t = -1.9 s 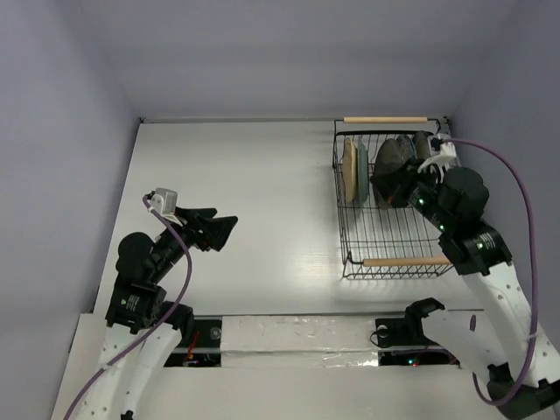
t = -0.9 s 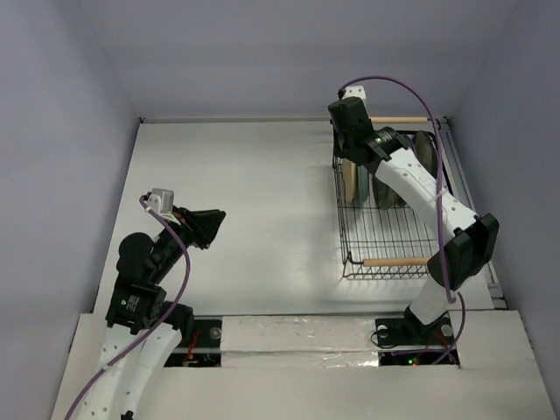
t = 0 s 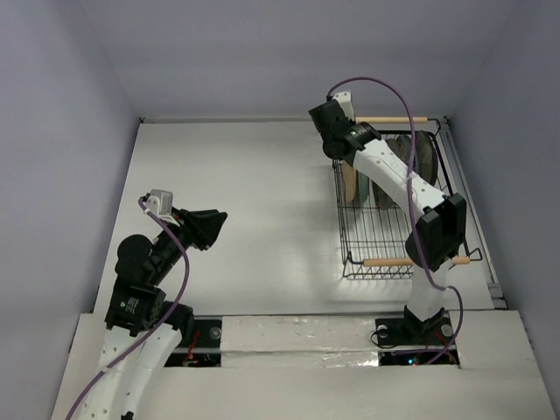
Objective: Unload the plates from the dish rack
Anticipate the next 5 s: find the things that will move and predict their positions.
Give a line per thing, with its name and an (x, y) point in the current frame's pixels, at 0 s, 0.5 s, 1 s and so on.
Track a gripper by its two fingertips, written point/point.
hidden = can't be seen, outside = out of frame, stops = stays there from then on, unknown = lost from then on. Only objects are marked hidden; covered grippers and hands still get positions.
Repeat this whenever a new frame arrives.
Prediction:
tan plate with bird pattern: (349, 171) (349, 171) (349, 171) (350, 169) (352, 144) (307, 138) (235, 211) stops
right gripper: (338, 157)/(353, 157) (339, 160)/(354, 160) (343, 163)/(355, 162) (347, 162)/(352, 162) (347, 142)/(353, 142) (329, 133)/(332, 137) (254, 197)/(257, 200) (248, 194)/(257, 199) (242, 192)/(257, 198) (308, 165)/(319, 171) (345, 173)/(359, 172)

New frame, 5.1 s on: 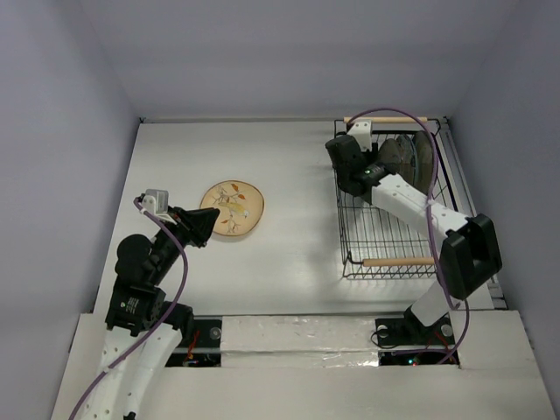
teal plate: (362, 171) (362, 171) (374, 149) (320, 165) (258, 191) (230, 206) stops
right gripper: (352, 174)/(367, 172) (358, 170)/(364, 170) (372, 153)/(377, 153) (326, 174)/(331, 176) (271, 192)/(276, 196) (245, 202)/(255, 206) (283, 191)/(299, 197) (361, 164)/(373, 170) (382, 169)/(393, 171) (384, 170)/(392, 170) (393, 168)/(398, 170)

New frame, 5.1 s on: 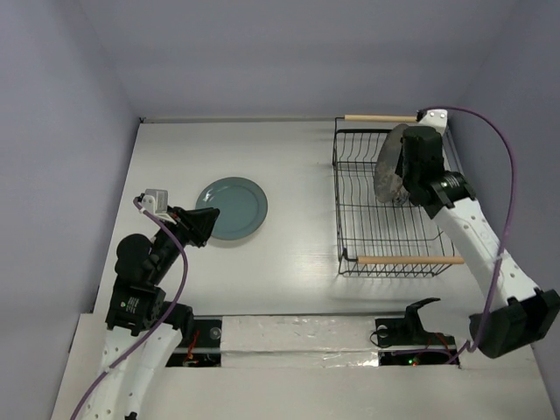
grey plate with reindeer pattern: (393, 164) (290, 152) (239, 205) stops
white plate with blue floral rim: (403, 170) (403, 170) (403, 170) (403, 170) (403, 170) (403, 170) (403, 170) (403, 170) (404, 167) (367, 144) (287, 158)
right gripper: (396, 168)/(401, 170) (312, 151)/(316, 156) (258, 199)/(263, 202) (251, 199)/(258, 204) (256, 210)/(271, 212) (314, 181)/(325, 185) (384, 173)/(400, 176) (395, 175)/(408, 175) (400, 172)/(406, 172) (373, 161)/(377, 164) (304, 177)/(308, 182)

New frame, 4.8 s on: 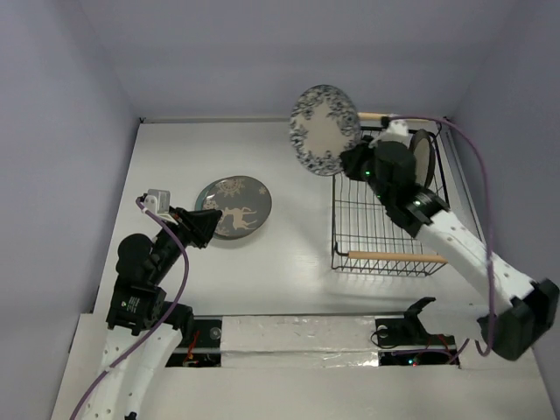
white plate with blue floral rim: (326, 130) (248, 186) (234, 198) (234, 205) stops
cream plate with dark metallic rim: (420, 166) (420, 166) (420, 166) (420, 166) (420, 166) (420, 166) (420, 166) (421, 167) (424, 159) (373, 127) (280, 166)
left gripper: (222, 212)/(216, 209) (222, 212)/(216, 209) (222, 212)/(216, 209) (222, 212)/(216, 209) (218, 212)/(215, 209) (218, 216)/(214, 212) (219, 222)/(214, 218) (220, 224)/(214, 220) (220, 224)/(214, 220) (221, 222)/(216, 219) (222, 220)/(216, 217)
right gripper: (340, 156)/(344, 161) (267, 199)/(271, 203) (250, 208)/(256, 212) (243, 220)/(263, 222) (321, 179)/(327, 192) (369, 162)/(374, 174) (398, 161)/(410, 164) (413, 159)/(420, 159) (418, 152)/(425, 152) (389, 148)/(393, 153) (303, 181)/(307, 185)

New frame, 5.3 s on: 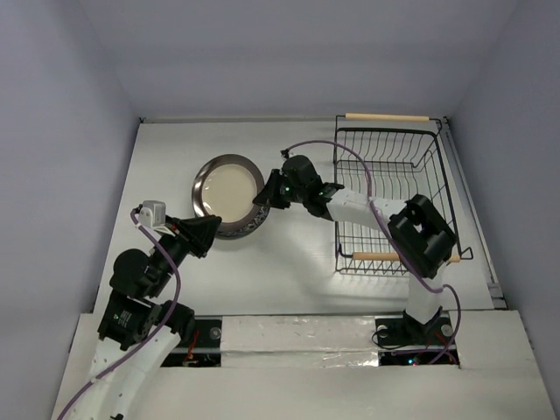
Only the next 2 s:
left gripper: (222, 218)/(216, 215) (221, 217)/(215, 214) (221, 216)/(211, 213) (224, 215)/(201, 212) (218, 208)/(192, 206)
right gripper: (253, 201)/(257, 205) (250, 207)/(257, 210) (254, 210)/(273, 215) (330, 197)/(337, 201) (418, 199)/(433, 205)

